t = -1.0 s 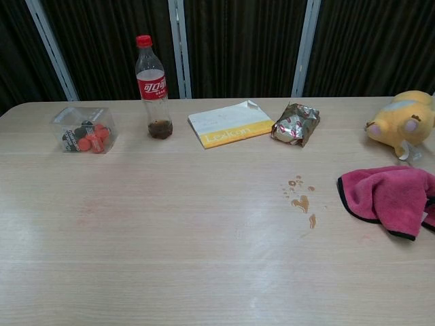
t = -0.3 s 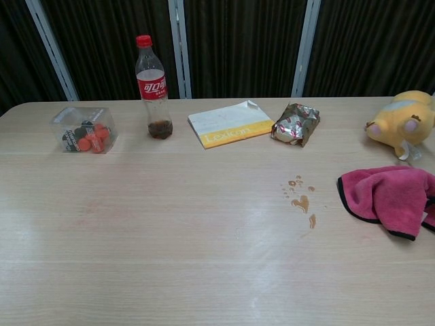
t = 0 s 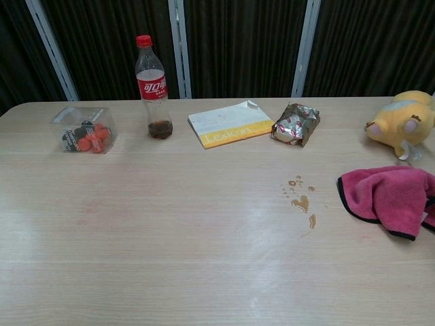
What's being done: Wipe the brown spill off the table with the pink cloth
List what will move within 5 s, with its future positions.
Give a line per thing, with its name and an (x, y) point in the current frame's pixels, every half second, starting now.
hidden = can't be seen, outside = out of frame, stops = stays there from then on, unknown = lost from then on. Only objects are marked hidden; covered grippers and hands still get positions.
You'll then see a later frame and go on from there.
pink cloth with black trim: (394, 200) (394, 200) (394, 200) (394, 200) (385, 200) (329, 199) (299, 206) (326, 199) (366, 186) (360, 187) (288, 194)
robot's right hand: outside (420, 174) (415, 169) (416, 180) (397, 175) (338, 167) (289, 184) (336, 181) (396, 154) (365, 163) (280, 172)

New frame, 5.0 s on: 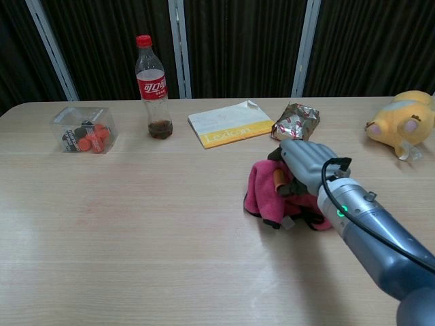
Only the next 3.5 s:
pink cloth with black trim: (288, 194) (271, 204) (307, 193) (362, 170) (410, 148) (425, 152) (409, 205) (402, 227)
robot's right hand: (280, 172) (270, 182) (320, 168) (386, 143) outside outside outside outside

